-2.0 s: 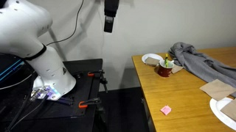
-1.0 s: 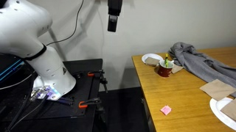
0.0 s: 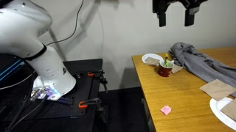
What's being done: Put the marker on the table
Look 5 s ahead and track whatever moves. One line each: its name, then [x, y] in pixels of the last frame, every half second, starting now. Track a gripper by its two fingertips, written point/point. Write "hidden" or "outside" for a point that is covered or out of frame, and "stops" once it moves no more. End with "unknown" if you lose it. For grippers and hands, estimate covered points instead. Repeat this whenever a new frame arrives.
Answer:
gripper: [190, 25]/[165, 26] [204, 26]/[176, 28] [204, 25]/[178, 27] [197, 26]/[175, 29] [191, 33]/[172, 36] [192, 33]/[173, 35] [190, 33]/[171, 36] [184, 38]/[168, 40] [184, 45]/[168, 47] [177, 48]/[163, 48] [174, 53]/[160, 52]

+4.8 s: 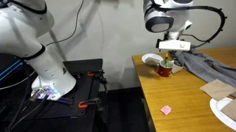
yellow-green marker: [167, 63] [167, 63] [167, 63] [167, 63] [167, 63] [166, 64] [165, 64] [165, 61] [169, 54] [173, 47] [172, 48]
gripper: [175, 51]/[161, 51] [174, 55]/[160, 54] [173, 55]/[160, 54] [171, 56]/[159, 54] [170, 57]/[159, 55] [169, 58]/[160, 57] [166, 58]/[163, 58] [166, 57]/[164, 57] [170, 47]/[168, 47] [175, 36]/[172, 36] [179, 35]/[175, 35]

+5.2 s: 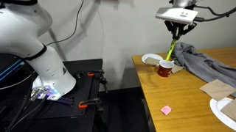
yellow-green marker: [171, 49] [165, 60] [162, 69] [163, 72] [165, 75] [165, 76] [166, 76] [165, 77] [165, 80] [165, 83] [164, 87]
gripper: [178, 39]/[175, 38] [175, 51]/[172, 49] [173, 62]/[171, 60] [177, 69]/[175, 67] [178, 69]/[175, 67] [181, 70]/[179, 68] [179, 72]/[178, 70] [177, 76]/[176, 73] [176, 79]/[175, 76] [176, 84]/[175, 81] [174, 87]/[173, 84]

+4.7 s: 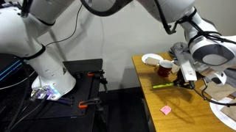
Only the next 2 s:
gripper: [175, 85]/[174, 83] [175, 89]/[173, 82] [183, 86]/[178, 73] [186, 73]/[180, 61] [184, 64]/[177, 53]

